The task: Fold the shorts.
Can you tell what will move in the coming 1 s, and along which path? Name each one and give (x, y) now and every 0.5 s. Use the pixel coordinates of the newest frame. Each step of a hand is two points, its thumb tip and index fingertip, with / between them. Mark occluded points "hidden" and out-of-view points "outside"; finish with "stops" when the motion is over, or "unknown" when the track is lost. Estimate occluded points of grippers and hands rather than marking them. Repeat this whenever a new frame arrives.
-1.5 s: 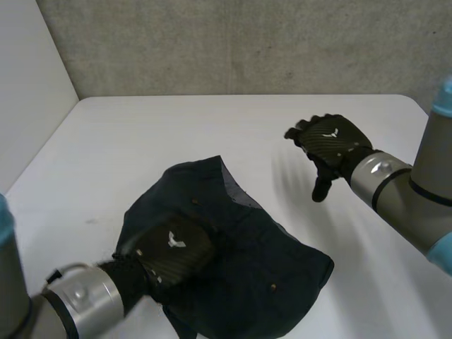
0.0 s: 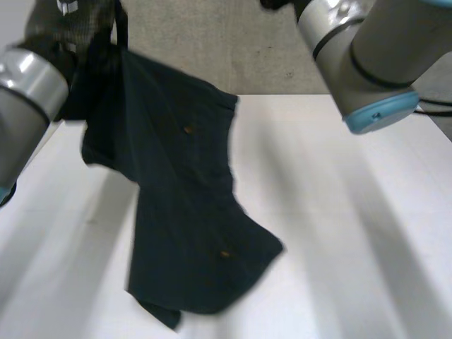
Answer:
dark shorts: (174, 188) (152, 203) (140, 209)
left robot hand: (105, 56)/(117, 30) (140, 118)/(153, 96) (153, 140)/(166, 119)
right robot hand: outside (238, 198)/(217, 145) (235, 163)/(221, 136)

